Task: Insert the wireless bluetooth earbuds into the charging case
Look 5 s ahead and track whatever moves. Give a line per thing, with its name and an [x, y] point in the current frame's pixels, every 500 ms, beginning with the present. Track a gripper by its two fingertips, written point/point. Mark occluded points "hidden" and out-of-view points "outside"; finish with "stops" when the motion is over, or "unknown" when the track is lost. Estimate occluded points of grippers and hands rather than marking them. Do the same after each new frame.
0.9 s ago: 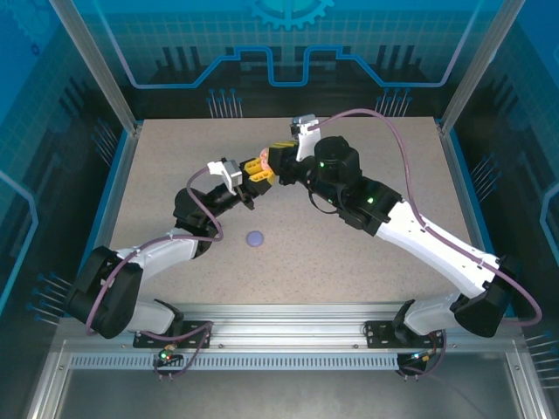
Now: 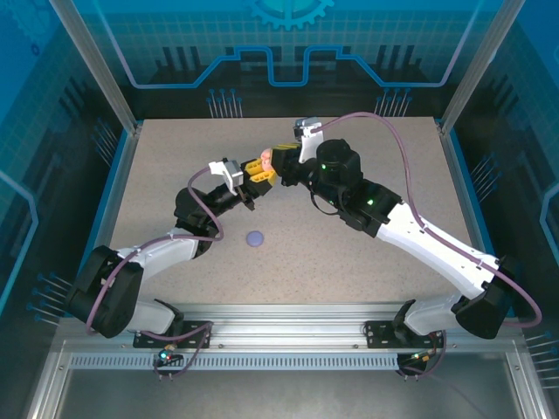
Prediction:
pink round charging case: [271, 159] [271, 158] [271, 158] [271, 158] [280, 167] [285, 172] [289, 176] [287, 178] [286, 180] [290, 197] [296, 225]
robot's left gripper: [272, 164]/[275, 169] [271, 163]/[275, 168] [272, 163]/[275, 168] [272, 162]/[275, 167] [281, 171]/[283, 177] [288, 179]/[291, 184] [288, 180]/[291, 185] [290, 181]/[292, 186] [288, 181]/[290, 185] [291, 204]/[294, 206] [295, 232]/[299, 232]
robot's right gripper: [274, 150]/[278, 149] [271, 154]/[275, 153] [275, 151]/[297, 147] [292, 128]/[316, 126] [289, 138]/[311, 139] [284, 141]/[294, 142] [282, 149]/[289, 149] [289, 166]/[294, 166] [312, 154]/[327, 156] [325, 177]/[343, 180] [335, 196]/[353, 201]

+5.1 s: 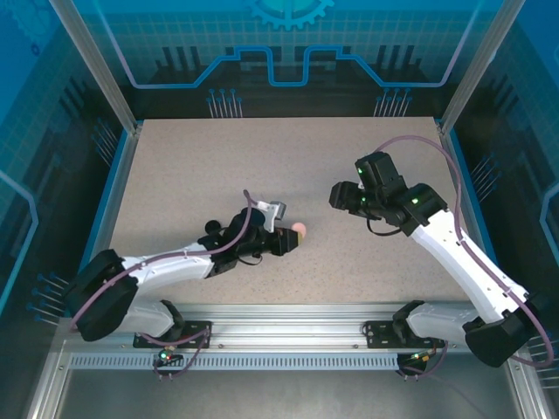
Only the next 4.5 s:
pink round charging case: [298, 230] [297, 238] [297, 245] hidden [296, 245] stops
robot's left gripper: [296, 237]/[299, 238] [298, 253]/[303, 253] [298, 251]/[303, 251] [281, 247]/[297, 250] [247, 192]/[279, 199] [195, 189]/[232, 203] [181, 206]/[214, 210] [187, 203]/[217, 207] [189, 192]/[217, 195] [184, 193]/[213, 194]
robot's right gripper: [336, 197]/[354, 202] [340, 207]/[359, 211] [339, 211]/[361, 215] [334, 204]/[366, 209] [354, 188]/[390, 192] [363, 184]/[401, 185] [377, 199]/[411, 198] [363, 197]/[394, 193] [361, 195]/[391, 190] [360, 195]/[389, 190]

